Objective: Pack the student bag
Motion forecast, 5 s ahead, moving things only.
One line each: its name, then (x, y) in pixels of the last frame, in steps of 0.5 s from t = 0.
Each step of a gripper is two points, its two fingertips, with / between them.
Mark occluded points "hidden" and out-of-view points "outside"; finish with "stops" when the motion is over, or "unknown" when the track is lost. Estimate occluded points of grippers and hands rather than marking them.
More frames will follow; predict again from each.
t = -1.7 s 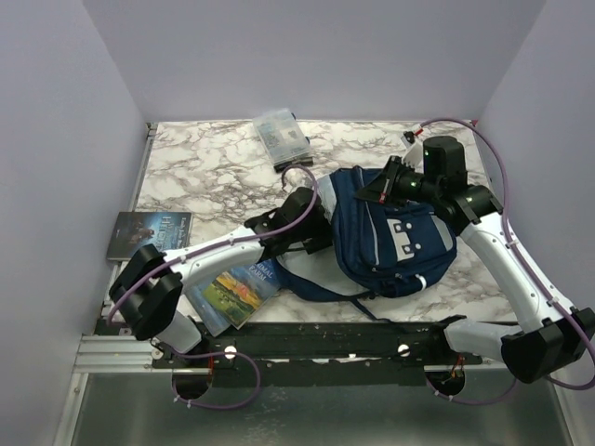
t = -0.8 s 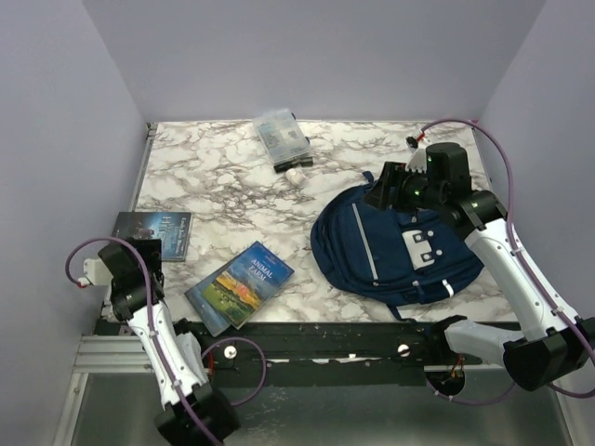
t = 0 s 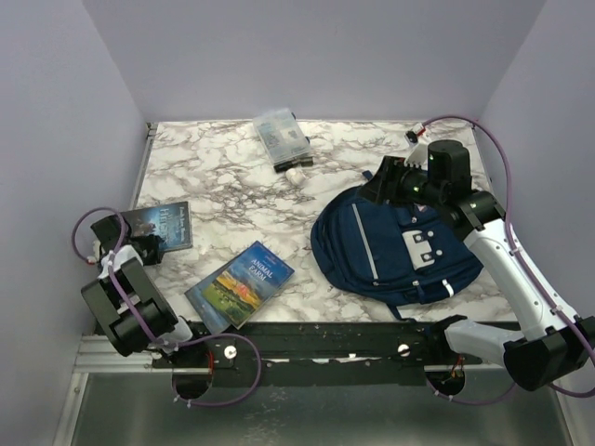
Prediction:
dark Wuthering Heights book: (153, 230) (158, 226) (162, 221) (164, 219) (158, 232) (157, 244) (159, 255) (158, 256) (158, 257) (165, 257) (173, 257)
robot's left gripper: (163, 249)/(162, 241) (205, 216)/(213, 200) (146, 172)/(167, 157) (128, 199)/(153, 189) (142, 211)/(168, 205) (151, 238)/(179, 227) (173, 263)/(184, 238) (222, 243)/(237, 223) (150, 267)/(159, 238) (193, 240)/(203, 214) (196, 229)/(211, 206)
robot's right gripper: (358, 192)/(375, 193) (356, 190)/(373, 191) (351, 189)/(367, 191) (342, 194)/(357, 196) (342, 197)/(356, 197) (325, 215)/(338, 211) (312, 222)/(326, 218) (300, 228)/(314, 224) (285, 240)/(300, 235) (284, 237)/(299, 232) (268, 245)/(284, 241)

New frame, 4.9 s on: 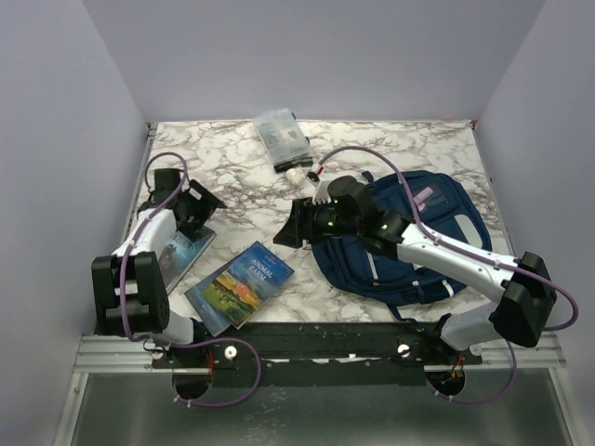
dark Wuthering Heights book: (173, 257) (172, 254) (172, 251) (186, 249) (220, 243) (252, 251) (256, 252) (255, 251) (253, 250) (252, 245) (253, 240)
robot's left gripper: (209, 230)/(225, 207) (152, 273)/(160, 243) (153, 300)/(156, 268) (167, 282)/(173, 257) (197, 264)/(211, 244) (228, 284)/(245, 263) (225, 281)/(244, 260) (215, 273)/(234, 250) (212, 261)/(226, 239) (227, 248)/(232, 242) (226, 234)/(228, 231)
robot's right gripper: (274, 241)/(290, 236) (226, 243)/(245, 239) (199, 235)/(217, 230) (201, 228)/(210, 226) (238, 212)/(247, 212) (280, 248)/(292, 247) (279, 253)/(293, 250) (279, 253)/(293, 251) (277, 253)/(291, 250) (277, 251)/(291, 250) (297, 238)/(320, 231)

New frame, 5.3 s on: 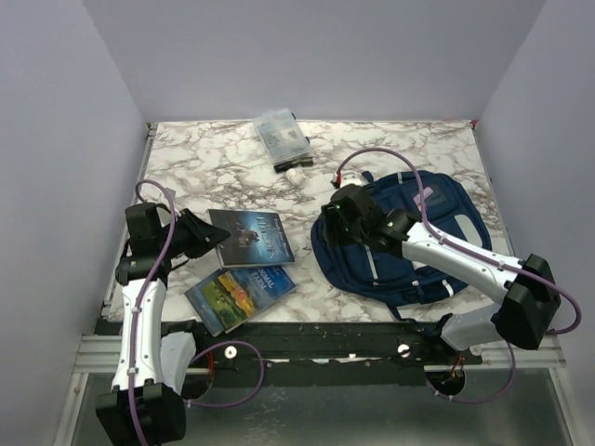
navy blue backpack: (402, 238) (402, 238) (402, 238) (402, 238) (403, 236) (397, 237) (387, 240) (381, 241) stops
dark Wuthering Heights book: (251, 238) (265, 254) (266, 255) (268, 256) (275, 245) (285, 249) (309, 249) (353, 246) hidden hidden hidden
robot's left gripper: (226, 235)/(228, 232) (237, 249)/(239, 247) (239, 250)/(241, 248) (240, 251)/(242, 249) (245, 242)/(247, 239) (249, 242)/(250, 240) (283, 244)/(285, 242) (324, 238)/(326, 235) (377, 226)/(379, 223) (363, 250)/(382, 230) (352, 246)/(365, 235)
robot's right gripper: (327, 235)/(345, 230) (333, 248)/(341, 245) (327, 249)/(333, 247) (332, 247)/(332, 247) (344, 228)/(344, 228) (341, 235)/(341, 235) (351, 205)/(351, 205) (352, 210)/(352, 210) (354, 212)/(354, 212) (359, 215)/(359, 215) (359, 218)/(359, 218)

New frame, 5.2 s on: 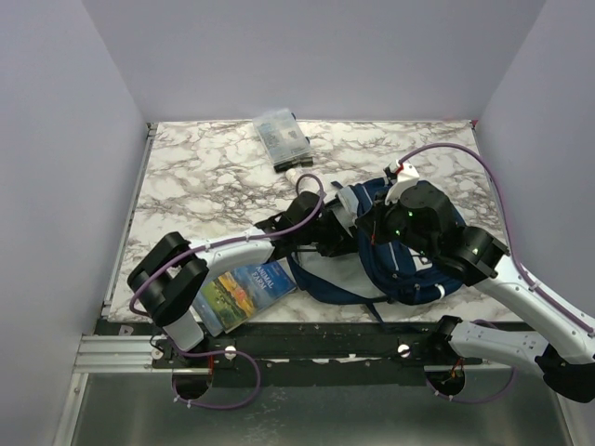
navy blue backpack: (383, 243) (383, 243) (390, 243) (398, 243) (399, 244) (400, 244) (399, 244) (398, 244) stops
colourful Animal Farm book: (247, 291) (247, 291) (247, 291) (247, 291) (247, 291) (247, 291) (247, 291) (249, 289) (255, 278) (261, 267) (282, 233)
robot's left gripper: (358, 248)/(360, 247) (360, 264)/(366, 258) (371, 263)/(386, 249) (332, 267)/(349, 255) (258, 228)/(277, 219) (241, 234)/(263, 225) (242, 234)/(264, 224) (241, 232)/(263, 222) (241, 231)/(263, 221) (231, 235)/(255, 224) (223, 234)/(249, 222)
robot's right gripper: (359, 219)/(359, 219) (358, 219)/(358, 219) (360, 225)/(360, 225) (362, 237)/(366, 237) (335, 245)/(358, 242) (296, 280)/(315, 283) (283, 282)/(302, 287) (280, 282)/(295, 287) (281, 283)/(281, 283) (289, 264)/(289, 264) (338, 202)/(338, 202)

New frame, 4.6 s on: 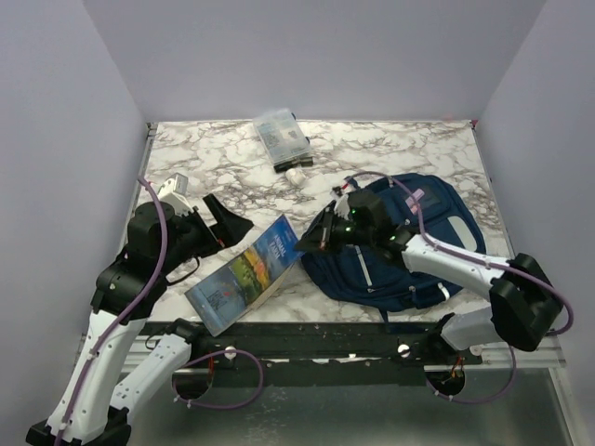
colourful Animal Farm book: (266, 261) (287, 226) (304, 199) (304, 202) (294, 203) (272, 208) (241, 217) (242, 229) (245, 232) (252, 234) (263, 235)
robot's left gripper: (224, 233)/(251, 222) (235, 237)/(255, 224) (259, 223)/(262, 208) (282, 219)/(280, 206) (287, 217)/(287, 216) (266, 214)/(267, 214) (239, 236)/(240, 236) (241, 242)/(242, 241) (244, 245)/(244, 244) (247, 247)/(248, 247) (260, 246)/(261, 246)
robot's right gripper: (297, 247)/(297, 247) (341, 199)/(341, 199) (342, 186)/(342, 186) (344, 192)/(344, 192) (345, 203)/(345, 203) (356, 224)/(370, 229) (333, 265)/(352, 259) (322, 264)/(327, 261) (313, 264)/(324, 258) (326, 252)/(326, 252) (334, 238)/(334, 238)

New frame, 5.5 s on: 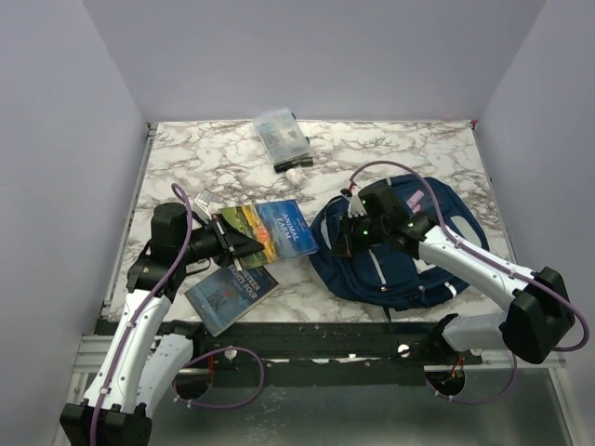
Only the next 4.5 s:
navy blue backpack: (399, 242) (397, 243) (395, 243) (394, 243) (395, 243) (393, 240) stops
colourful Animal Farm book: (269, 233) (271, 238) (271, 240) (268, 238) (268, 239) (283, 247) (322, 243) hidden hidden hidden
robot's left gripper: (263, 246)/(263, 245) (265, 251)/(265, 250) (264, 252)/(264, 251) (262, 251)/(263, 251) (262, 252)/(262, 251) (265, 255)/(265, 254) (312, 255)/(312, 254) (366, 237)/(367, 237) (388, 242)/(396, 232) (345, 246)/(369, 231)
robot's right gripper: (331, 252)/(331, 252) (325, 248)/(325, 248) (324, 244)/(332, 244) (319, 256)/(325, 255) (324, 253)/(324, 253) (337, 217)/(337, 217) (352, 205)/(352, 205) (354, 206)/(354, 206) (356, 205)/(356, 205) (357, 215)/(357, 215)

